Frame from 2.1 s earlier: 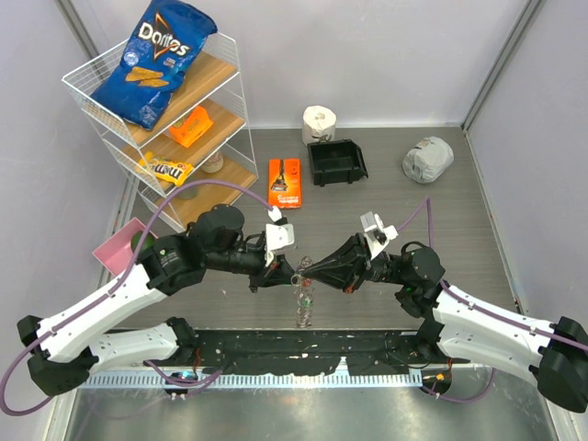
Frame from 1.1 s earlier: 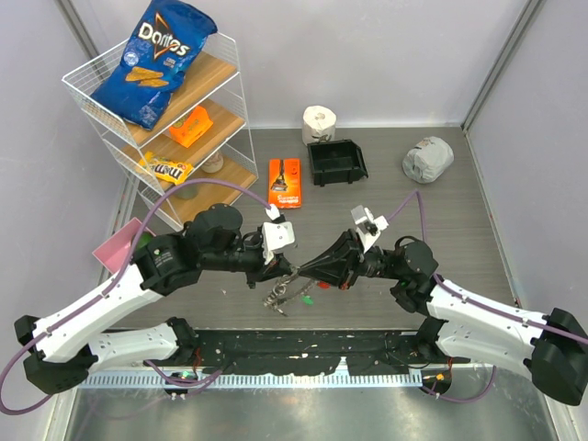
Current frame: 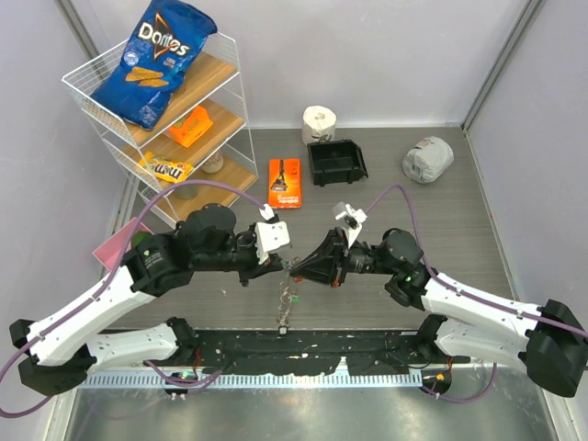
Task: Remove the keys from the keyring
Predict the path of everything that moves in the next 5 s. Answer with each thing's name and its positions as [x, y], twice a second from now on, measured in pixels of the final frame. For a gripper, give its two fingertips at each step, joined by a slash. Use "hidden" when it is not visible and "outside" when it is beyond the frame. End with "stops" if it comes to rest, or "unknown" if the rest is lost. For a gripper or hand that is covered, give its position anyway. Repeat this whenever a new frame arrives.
large metal keyring with keys: [288, 292] [286, 290] [287, 278] [286, 276] [283, 280] [278, 286] [278, 286] [278, 286] [279, 285] [286, 282] [287, 285]
green-capped key: [296, 300] [287, 289] [279, 285] [275, 272] [271, 271] [270, 277] stops
blue-capped key: hidden [278, 273] hidden [262, 277] [264, 286] [268, 299] [270, 303] [272, 306] [275, 306] [266, 291] [268, 292]
robot's left gripper: [282, 263]/[282, 263] [280, 262]/[280, 262] [279, 257]/[279, 257] [279, 257]/[279, 257] [276, 265]/[276, 265] [278, 270]/[278, 270] stops
robot's right gripper: [290, 272]/[290, 272] [284, 271]/[284, 270] [289, 282]/[288, 269] [298, 275]/[301, 259] [296, 274]/[297, 259] [291, 284]/[291, 270] [287, 284]/[288, 272] [285, 284]/[286, 273] [282, 279]/[283, 273] [284, 275]/[284, 274] [288, 281]/[288, 280]

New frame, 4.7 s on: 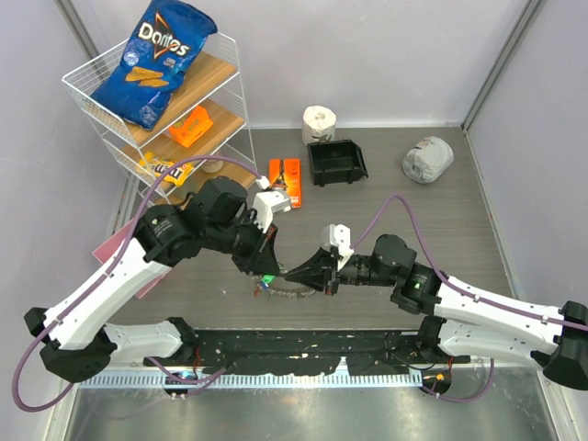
blue-capped key: [263, 286] [271, 296] [279, 306] [275, 301] [268, 289] [265, 284] stops
robot's right gripper: [286, 276]/[286, 275] [291, 282]/[291, 281] [295, 291]/[296, 279] [293, 285]/[295, 271] [283, 280]/[285, 270] [280, 277]/[283, 267] [279, 275]/[281, 265] [281, 273]/[284, 263] [282, 271]/[285, 259] [278, 275]/[280, 264] [277, 269]/[277, 268]

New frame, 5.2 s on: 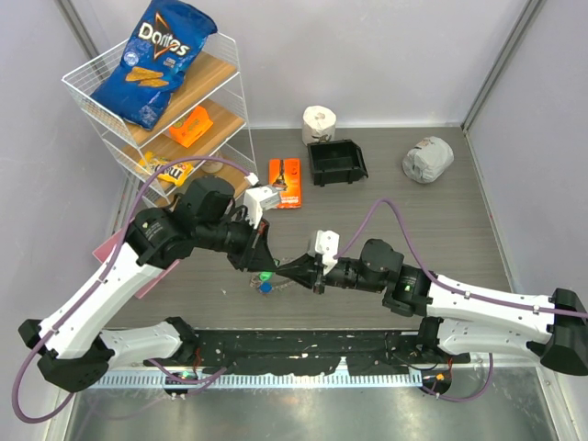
large metal keyring with keys: [276, 275] [291, 284] [284, 287] [280, 277] [275, 282] [275, 284] [282, 278] [311, 268] [340, 258] [368, 249] [379, 242]
green-capped key: [267, 275] [272, 277] [274, 277] [267, 277] [267, 276] [266, 276] [267, 273] [275, 250] [282, 228] [302, 192] [334, 143]
blue-capped key: [266, 288] [278, 301] [279, 303] [263, 290] [259, 289] [260, 294] [268, 292] [297, 279] [327, 265] [358, 249] [367, 240]
robot's left gripper: [275, 266]/[275, 266] [278, 268]/[278, 268] [281, 270]/[281, 270] [275, 268]/[275, 268] [274, 268]/[274, 268] [273, 268]/[273, 268] [273, 266]/[273, 266] [282, 273]/[282, 273] [272, 239]/[272, 239] [306, 184]/[306, 184] [333, 134]/[338, 133]
robot's right gripper: [277, 270]/[277, 269] [289, 276]/[289, 275] [292, 288]/[293, 275] [287, 280]/[289, 267] [280, 279]/[282, 269] [274, 276]/[275, 271] [277, 276]/[277, 275] [290, 287]/[290, 286] [324, 254]/[324, 253] [374, 237]/[374, 237] [382, 234]/[382, 233]

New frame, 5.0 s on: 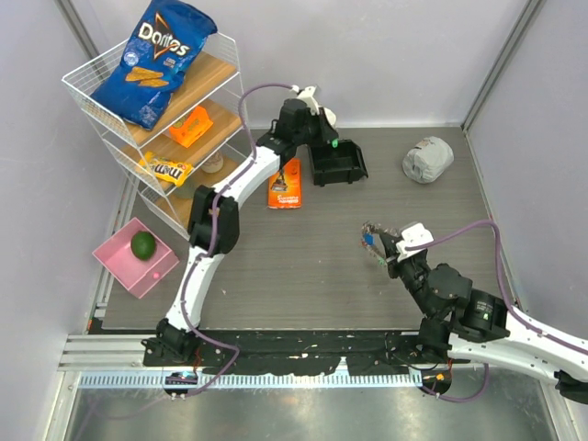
large metal keyring with keys: [380, 243] [366, 236] [341, 238] [324, 242] [319, 241] [321, 233] [319, 238] [315, 249] [310, 257] [304, 262] [299, 267]
green-capped key: [334, 143] hidden [340, 165] stops
blue-capped key: [368, 240] [355, 239] [332, 247] [315, 259] [311, 254] [310, 250] [307, 257] [303, 267] [301, 276] [297, 280] [294, 284]
robot's left gripper: [335, 134]/[336, 134] [314, 151]/[339, 151] [281, 183]/[305, 196] [276, 229]/[292, 251] [294, 241]/[304, 261] [304, 252]/[304, 253] [296, 251]/[296, 251] [295, 260]/[295, 261] [284, 277]/[285, 278] [278, 281]/[278, 281] [277, 284]/[277, 285]
robot's right gripper: [382, 234]/[382, 234] [376, 228]/[377, 227] [347, 224]/[348, 224] [327, 228]/[327, 227] [324, 226]/[325, 226] [324, 225]/[324, 224] [339, 231]/[341, 229] [329, 261]/[342, 230] [321, 270]/[323, 238] [314, 262]/[313, 253] [309, 272]/[308, 251]

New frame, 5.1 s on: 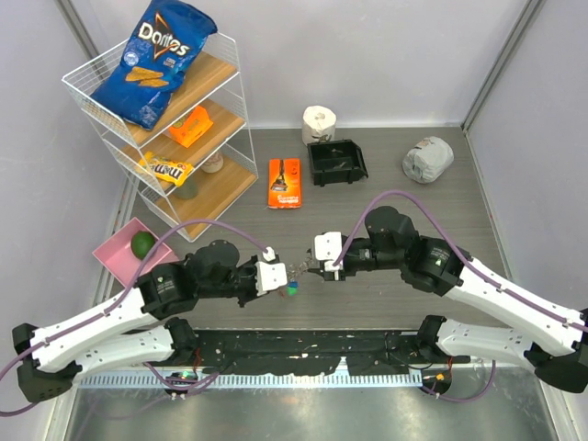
large metal keyring with keys: [298, 268] [296, 267] [305, 269] [307, 258] [305, 246] [304, 236] [304, 225] [303, 217] [302, 219] [295, 235] [298, 261]
blue-capped key: [293, 285] [292, 286] [301, 288] [300, 271] [297, 256] [298, 248] [299, 239] [300, 232] [299, 232] [290, 237] hidden
robot's left gripper: [278, 285]/[278, 286] [279, 287]/[279, 287] [286, 282]/[286, 283] [283, 280]/[283, 281] [282, 253]/[291, 275] [295, 241]/[306, 262] [298, 223]/[309, 240] [302, 224]/[310, 235] [308, 234]/[308, 234] [293, 244]/[294, 245] [291, 252]/[292, 253]
robot's right gripper: [309, 270]/[308, 253] [307, 276]/[306, 247] [318, 276]/[318, 245] [310, 276]/[310, 273] [314, 250]/[315, 245] [316, 232]/[317, 227] [315, 224]/[316, 219] [313, 221]/[315, 216] [316, 219]/[318, 214] [313, 238]/[317, 225] [320, 257]/[330, 233]

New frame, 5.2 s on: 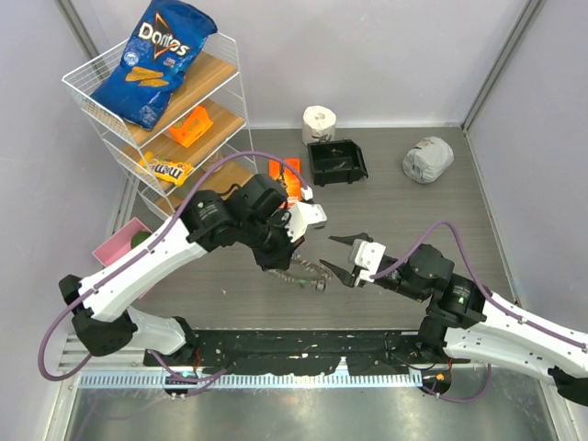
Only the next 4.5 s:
large metal keyring with keys: [300, 272] [295, 275] [290, 274] [285, 274] [291, 279] [287, 288] [286, 284] [288, 281] [294, 282] [298, 277]
robot's left gripper: [288, 265]/[288, 266] [286, 261]/[286, 262] [283, 262]/[283, 262] [280, 267]/[280, 268] [279, 269]/[279, 270] [279, 272]/[279, 273] [279, 274]/[279, 274] [277, 273]/[277, 274] [279, 278]/[279, 279] [287, 278]/[287, 279]
robot's right gripper: [321, 259]/[330, 237] [308, 263]/[312, 248] [303, 259]/[306, 246] [294, 260]/[295, 250] [289, 263]/[290, 255] [288, 268]/[289, 253] [286, 266]/[286, 261] [294, 264]/[294, 263] [299, 263]/[299, 262] [304, 255]/[304, 254]

